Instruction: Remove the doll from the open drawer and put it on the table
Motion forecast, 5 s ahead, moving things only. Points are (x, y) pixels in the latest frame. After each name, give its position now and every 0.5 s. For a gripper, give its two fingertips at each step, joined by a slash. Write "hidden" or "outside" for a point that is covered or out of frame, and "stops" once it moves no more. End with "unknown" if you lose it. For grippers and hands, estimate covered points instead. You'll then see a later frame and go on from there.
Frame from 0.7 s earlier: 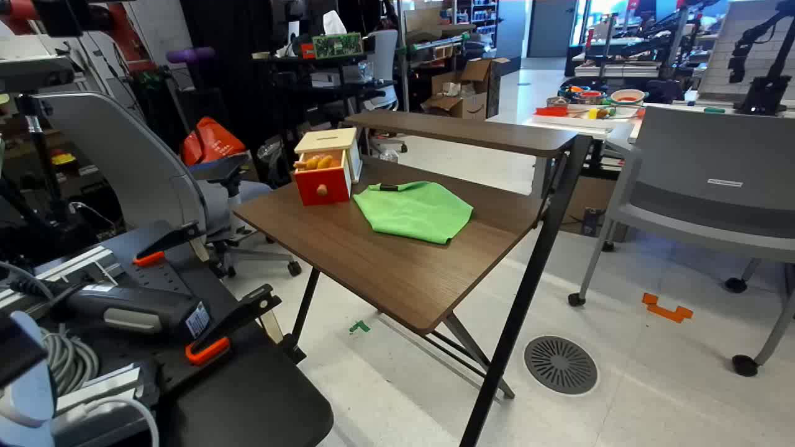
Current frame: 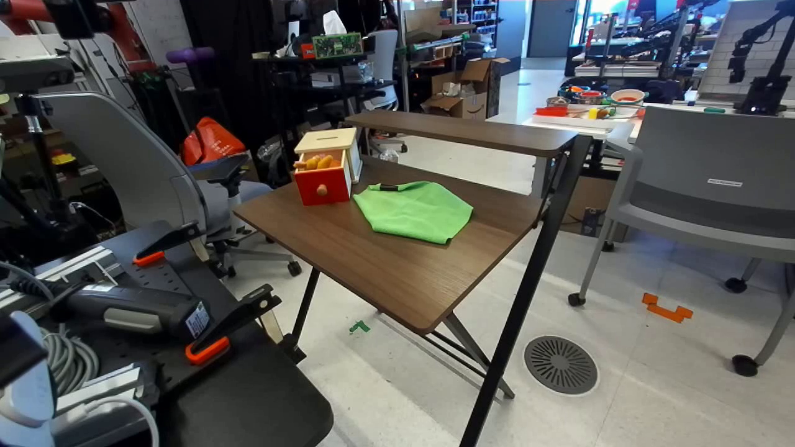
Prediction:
orange plush doll: (318, 164) (318, 164) (318, 164) (318, 164) (318, 164) (319, 163) (320, 162) (325, 157) (328, 167) (329, 185) (327, 224)
gripper: (79, 39)/(95, 33) (190, 67)/(190, 56) (257, 98)/(250, 82) (301, 136)/(292, 121) (313, 158)/(304, 144) (321, 164)/(315, 154) (325, 159)/(324, 158) (332, 150)/(332, 149) (343, 119)/(342, 118) (333, 178)/(332, 176) (331, 220)/(330, 219)

